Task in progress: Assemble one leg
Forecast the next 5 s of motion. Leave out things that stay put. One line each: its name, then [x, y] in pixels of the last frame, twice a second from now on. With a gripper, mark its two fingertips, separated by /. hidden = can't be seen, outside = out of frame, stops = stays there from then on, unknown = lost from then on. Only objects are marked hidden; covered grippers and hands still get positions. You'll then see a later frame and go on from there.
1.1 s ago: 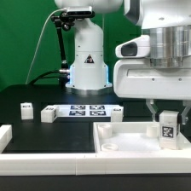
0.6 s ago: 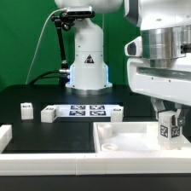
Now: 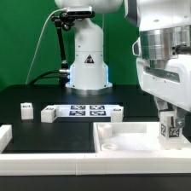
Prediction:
gripper: [167, 120]/[176, 125] [159, 119]/[187, 126] [156, 121]/outside [157, 122]/outside [162, 123]/[185, 121] [162, 123]/[178, 122] [162, 122]/[178, 124] [168, 121]/[177, 125] [168, 121]/[178, 126] [163, 118]/[189, 125] [157, 120]/outside

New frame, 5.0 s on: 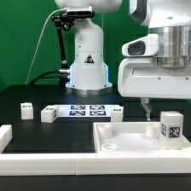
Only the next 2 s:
white table leg with tags: [172, 130] [172, 130] [170, 130] [167, 130] [164, 130]
white square tabletop: [141, 138] [141, 138] [140, 138] [138, 138] [135, 138]
gripper: [157, 120]/outside [155, 123]/[189, 122] [158, 123]/[180, 122] [161, 123]/[177, 123] [156, 122]/[172, 124]

